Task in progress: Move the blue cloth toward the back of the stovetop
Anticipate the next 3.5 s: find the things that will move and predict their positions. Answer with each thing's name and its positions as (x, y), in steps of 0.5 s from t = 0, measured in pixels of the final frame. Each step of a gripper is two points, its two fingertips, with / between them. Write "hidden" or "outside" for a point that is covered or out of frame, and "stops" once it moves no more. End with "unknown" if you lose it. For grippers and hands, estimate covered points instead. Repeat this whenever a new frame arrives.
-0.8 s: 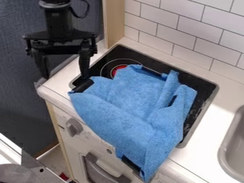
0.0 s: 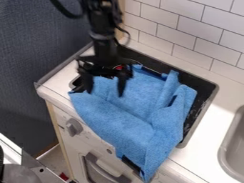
blue cloth: (138, 113) (138, 113) (139, 112) (142, 101) (147, 92) (149, 89) (148, 90) (147, 91)
black robot gripper: (89, 93)/(120, 96) (105, 100)/(135, 106) (119, 104)/(147, 110) (139, 84)/(163, 90) (145, 75)/(168, 81) (146, 67)/(170, 74) (143, 61)/(170, 67) (140, 56)/(169, 62)

